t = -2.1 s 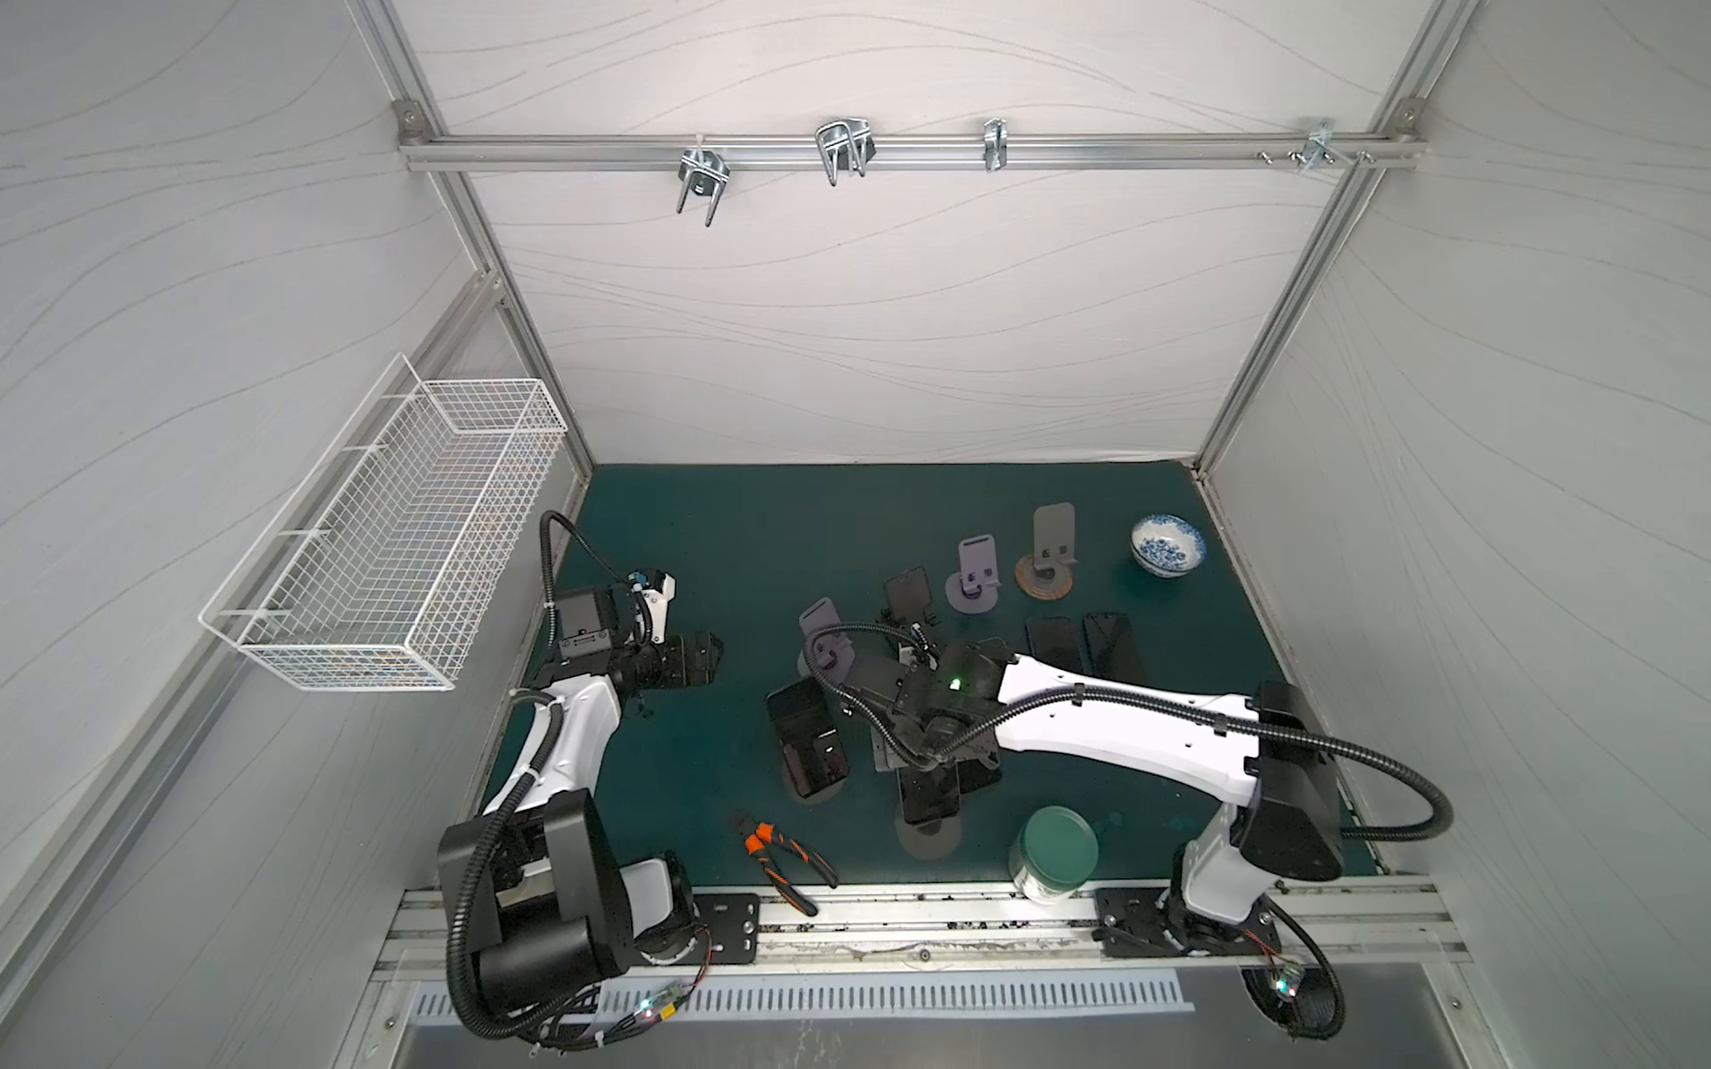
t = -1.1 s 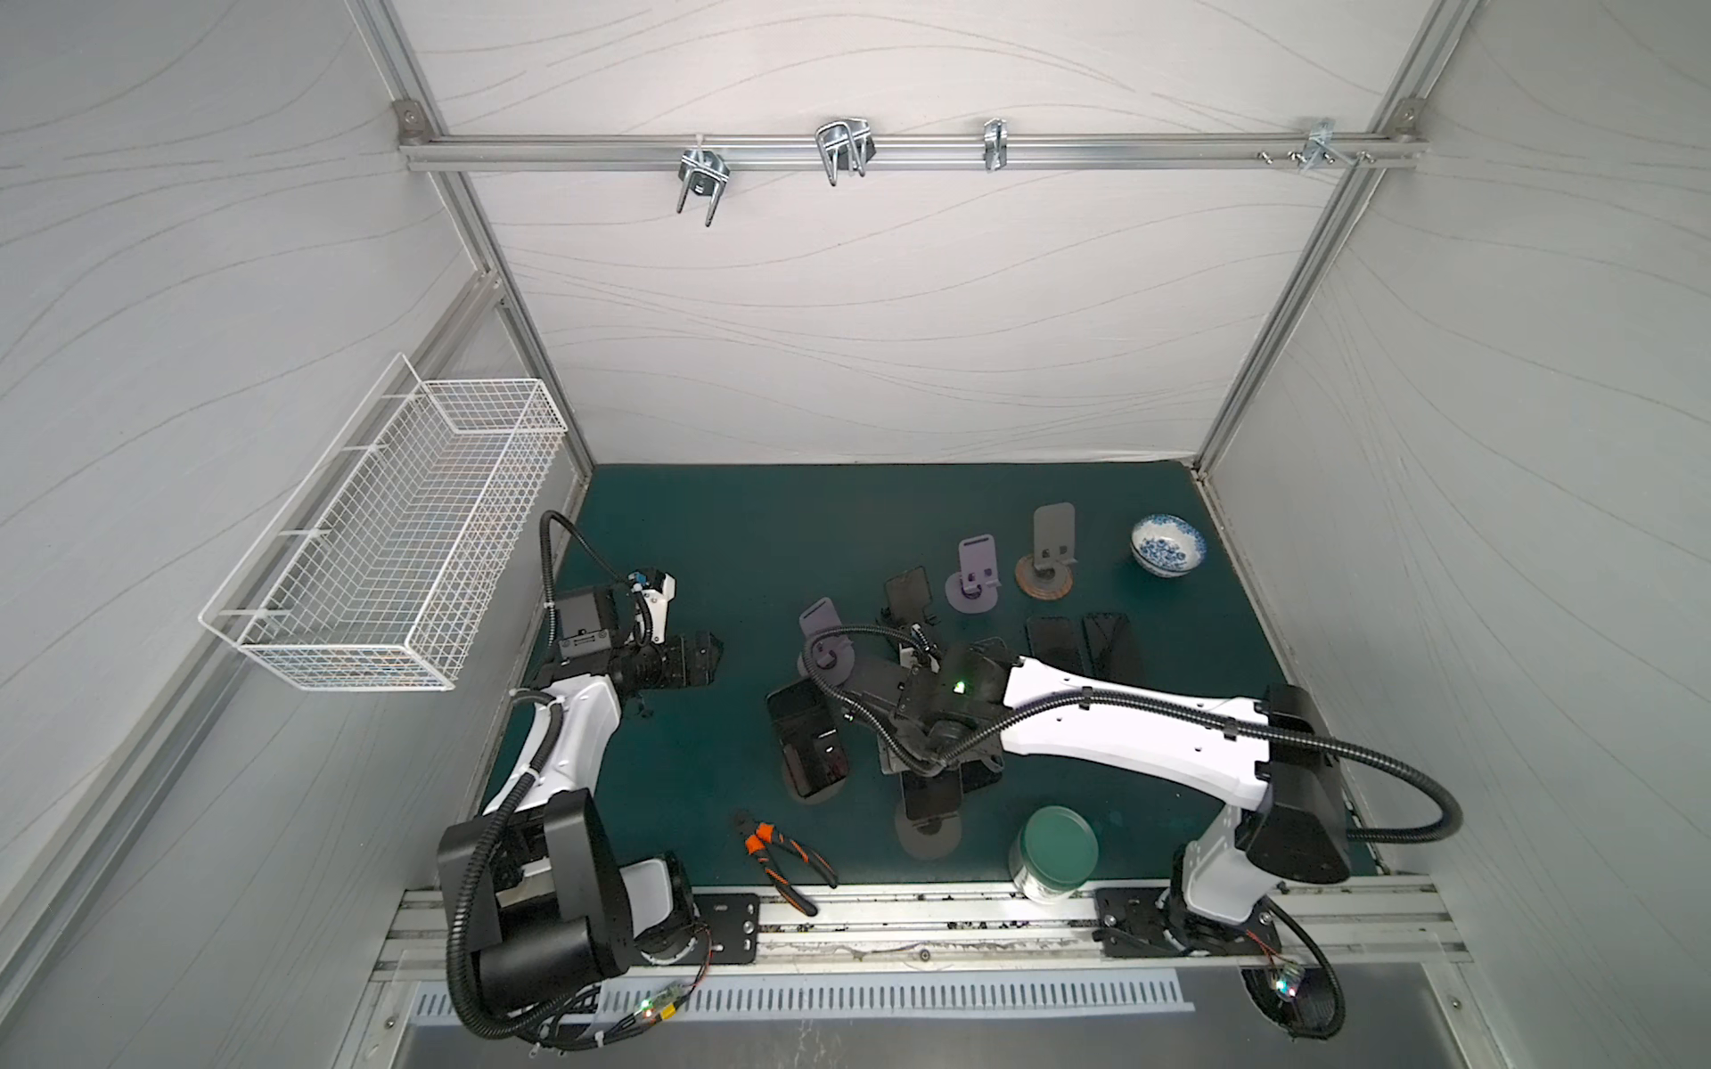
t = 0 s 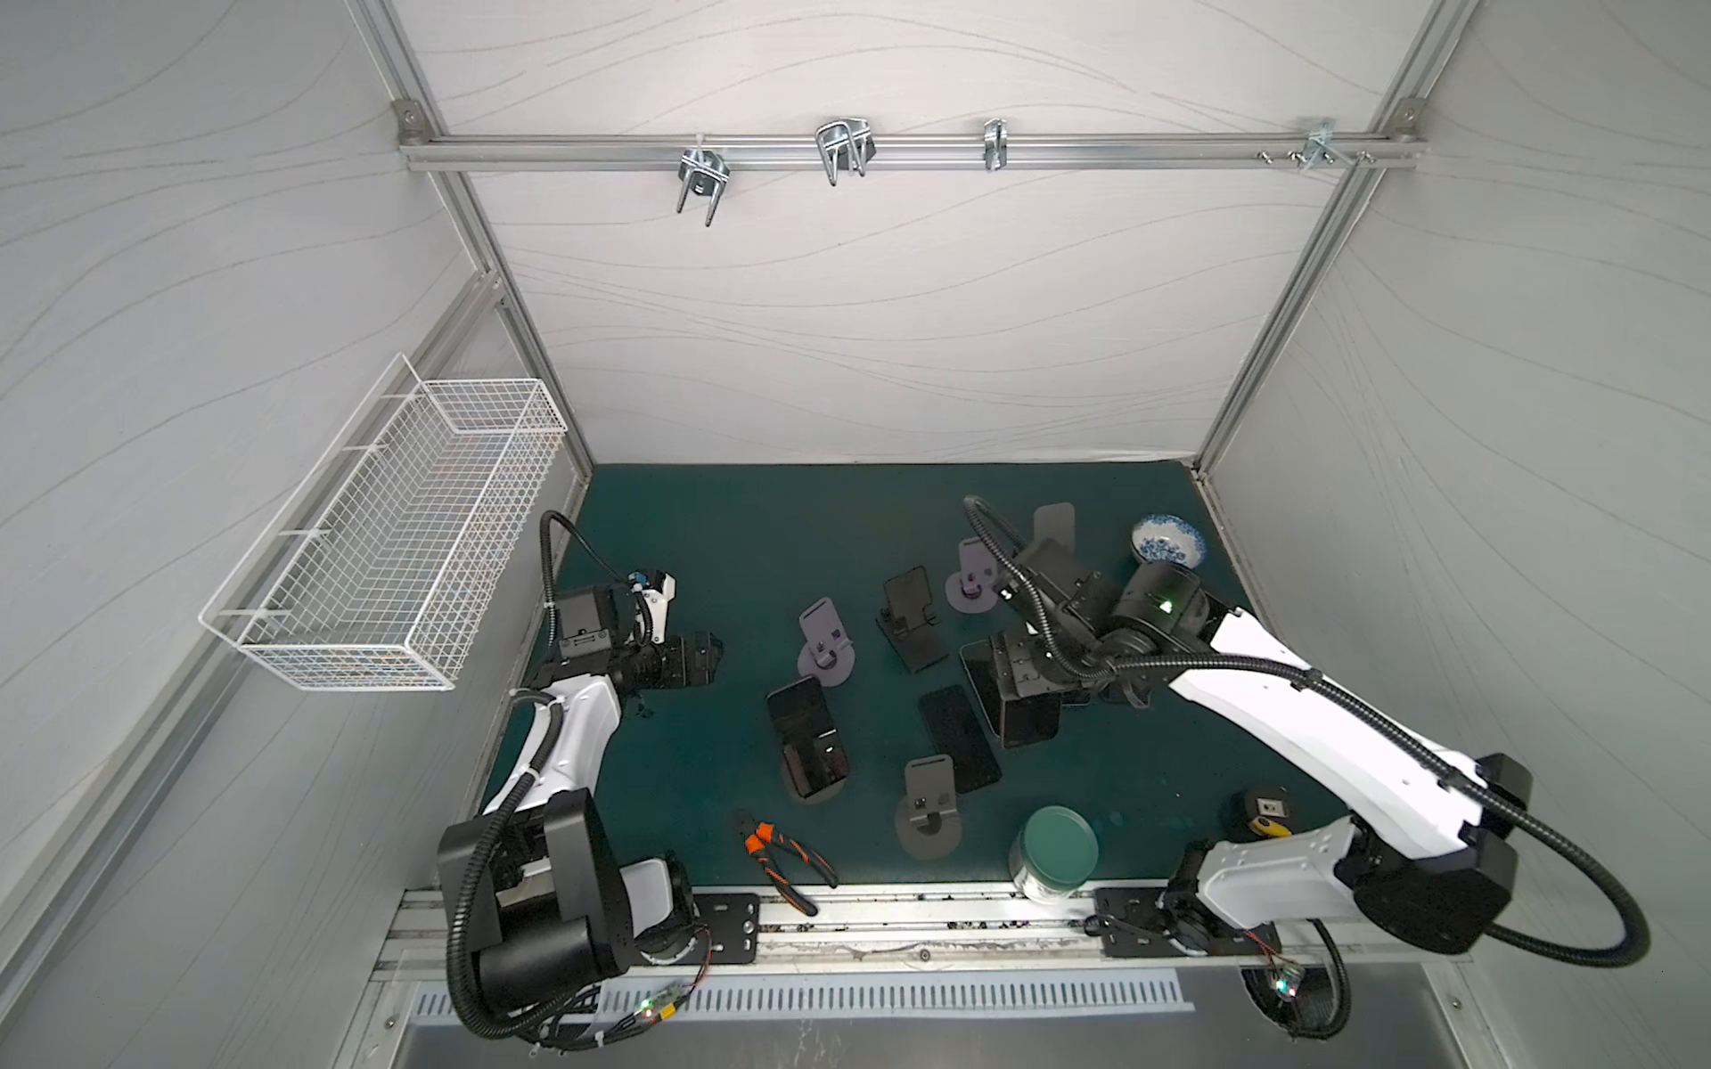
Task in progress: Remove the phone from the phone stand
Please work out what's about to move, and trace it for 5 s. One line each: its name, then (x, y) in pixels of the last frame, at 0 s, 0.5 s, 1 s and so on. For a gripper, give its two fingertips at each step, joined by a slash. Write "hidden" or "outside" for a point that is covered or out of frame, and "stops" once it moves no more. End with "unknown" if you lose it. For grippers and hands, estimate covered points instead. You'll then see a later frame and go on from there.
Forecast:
black smartphone: (1027, 700) (1089, 718) (1105, 760) (1100, 788) (1102, 804) stops
right gripper: (997, 698)/(1061, 692) (1057, 708)/(1122, 707) (1072, 735)/(1138, 734) (1064, 754)/(1134, 753) (1064, 767)/(1134, 764) (1063, 768)/(1139, 766) stops

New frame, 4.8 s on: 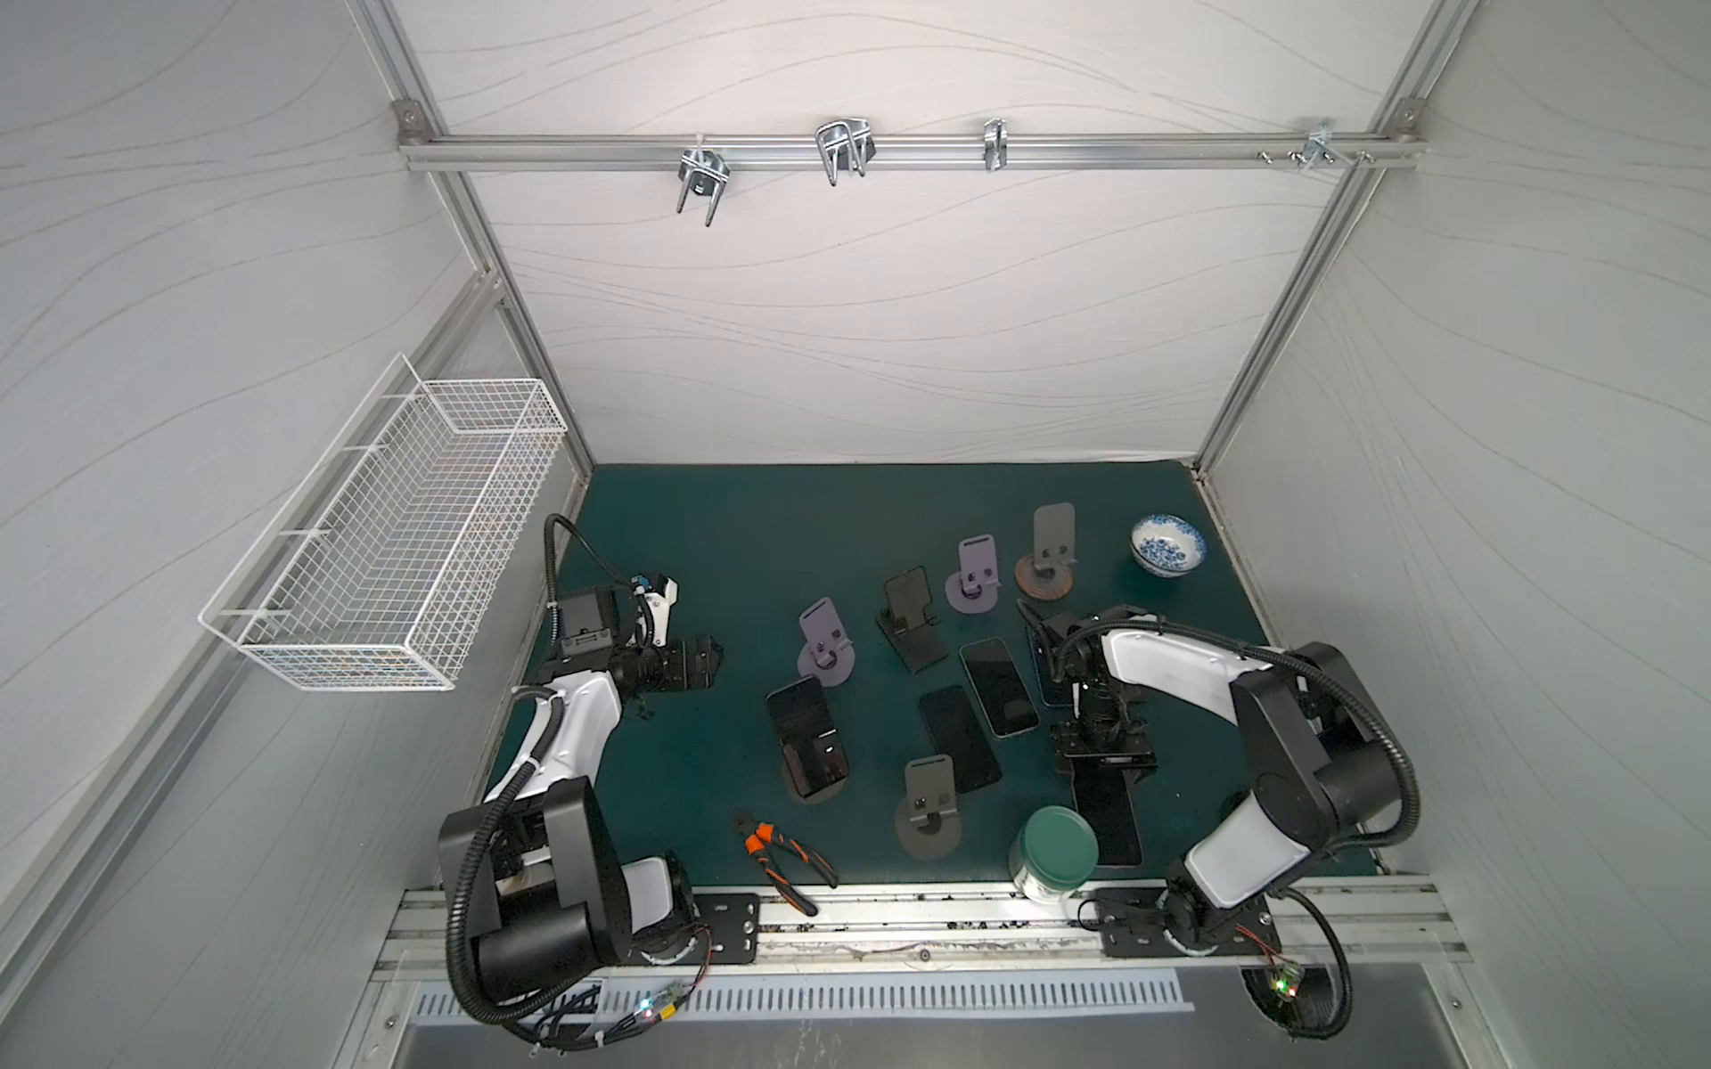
right gripper: (1061, 772)/(1150, 770) (1061, 772)/(1150, 770) (1048, 746)/(1136, 746) (954, 727)/(1037, 712) (847, 738)/(928, 711) (778, 756)/(858, 735) (751, 756)/(837, 740) (757, 754)/(842, 732) (763, 750)/(841, 730) stops

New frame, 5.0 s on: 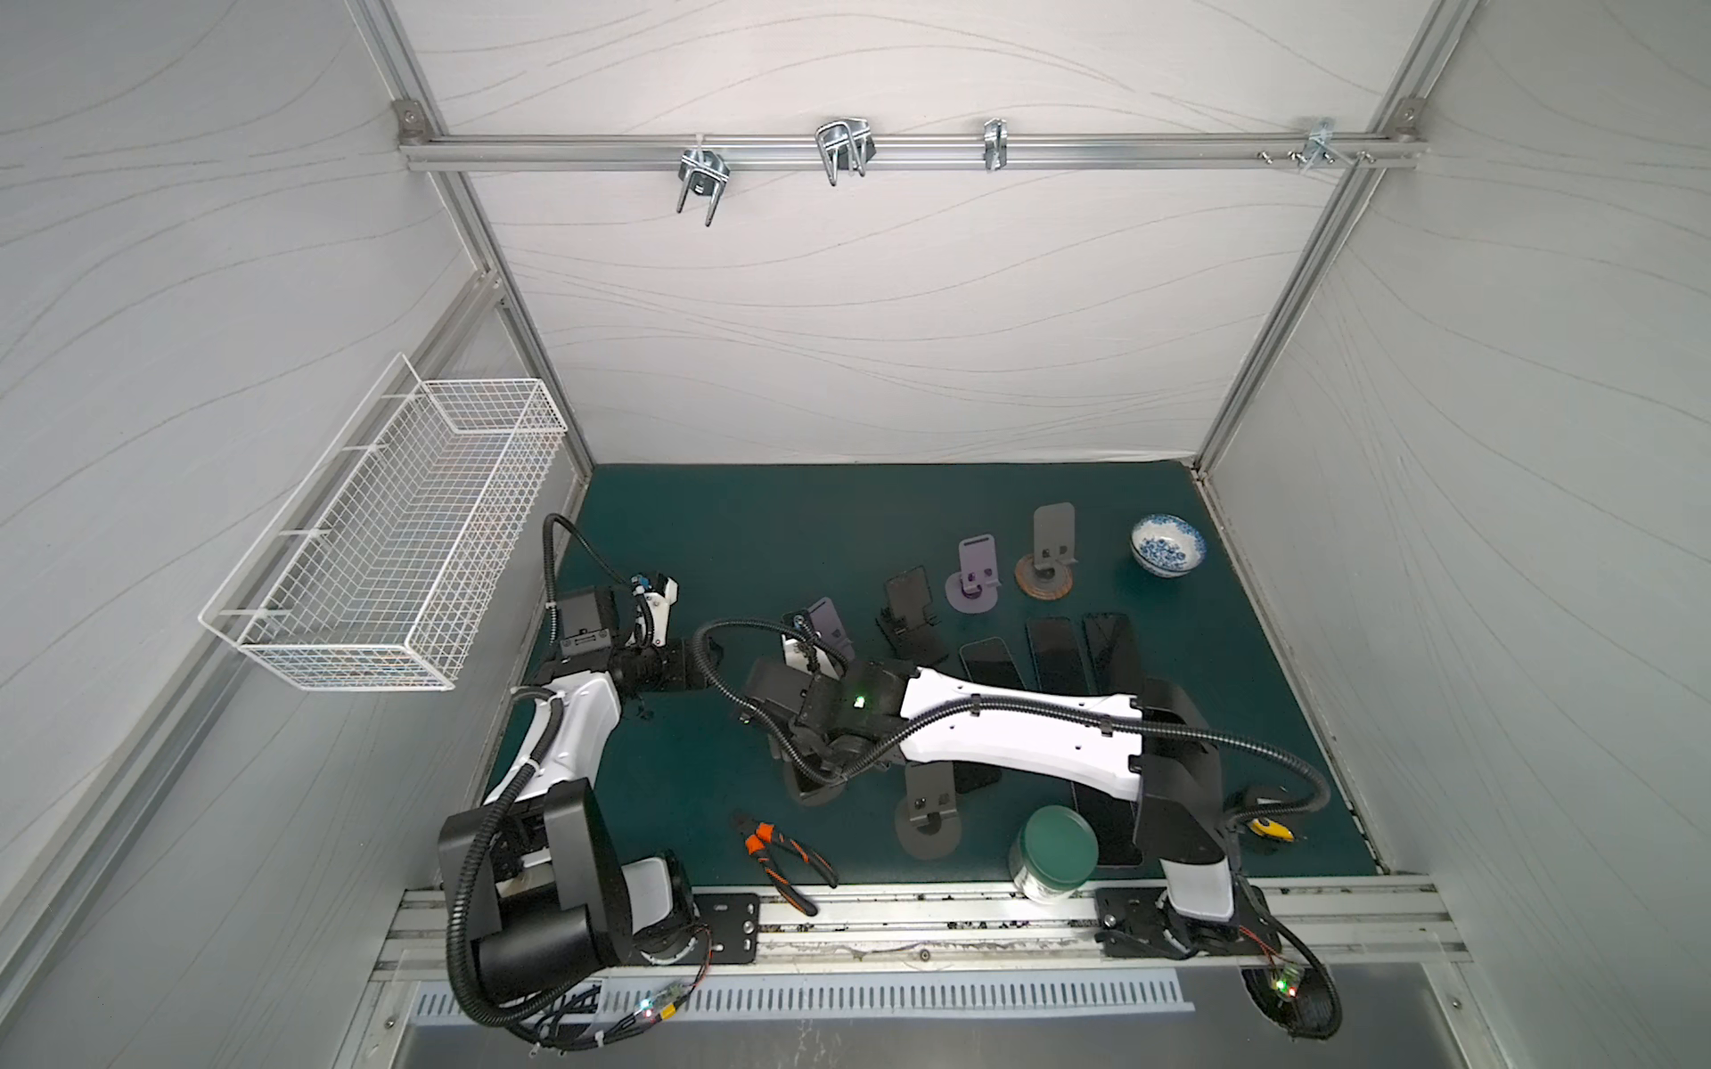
black smartphone: (807, 735) (845, 700) (880, 686) (881, 709) (883, 730) (889, 749) stops
right gripper: (773, 746)/(842, 727) (815, 703)/(880, 687) (852, 690)/(914, 674) (851, 707)/(914, 690) (852, 724)/(914, 708) (853, 739)/(916, 723) stops

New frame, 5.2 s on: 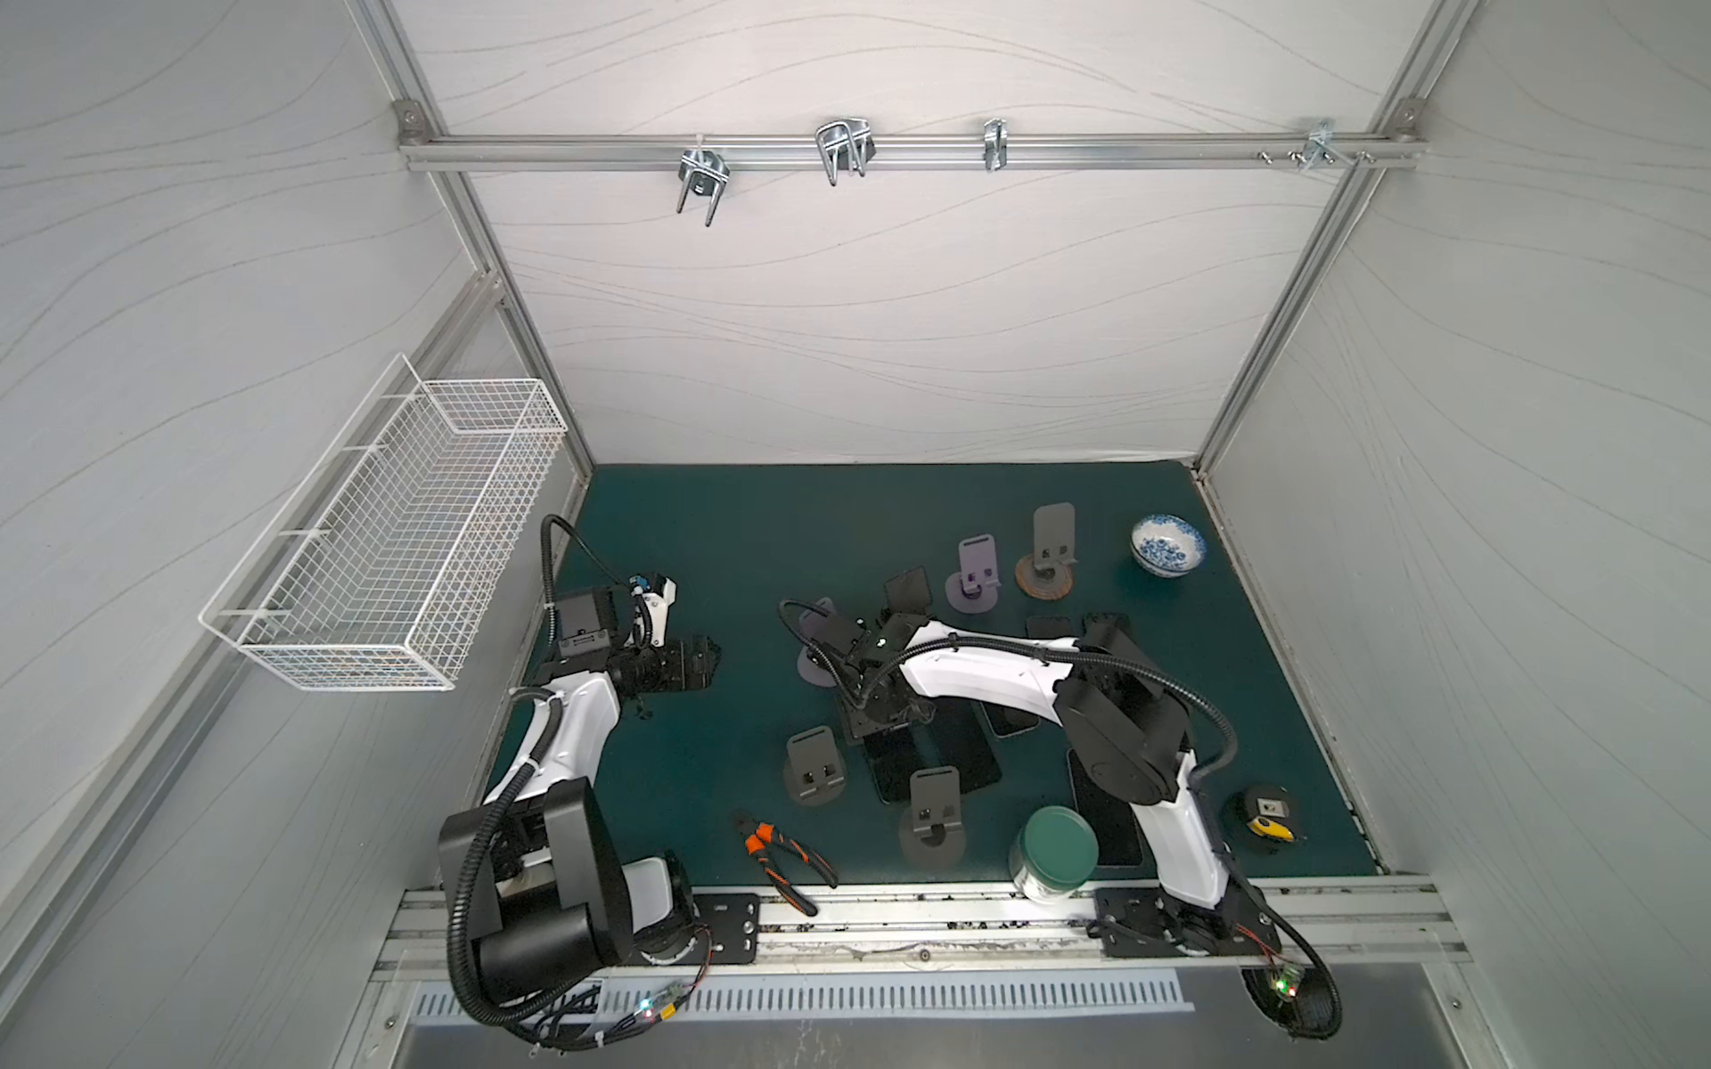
right gripper: (850, 740)/(928, 722) (850, 740)/(928, 722) (848, 738)/(929, 718) (845, 735)/(930, 714) (906, 690)/(985, 672) (1011, 651)/(1062, 657) (1119, 636)/(1127, 679) (1103, 635)/(1105, 677) (1080, 615)/(1083, 655) stops

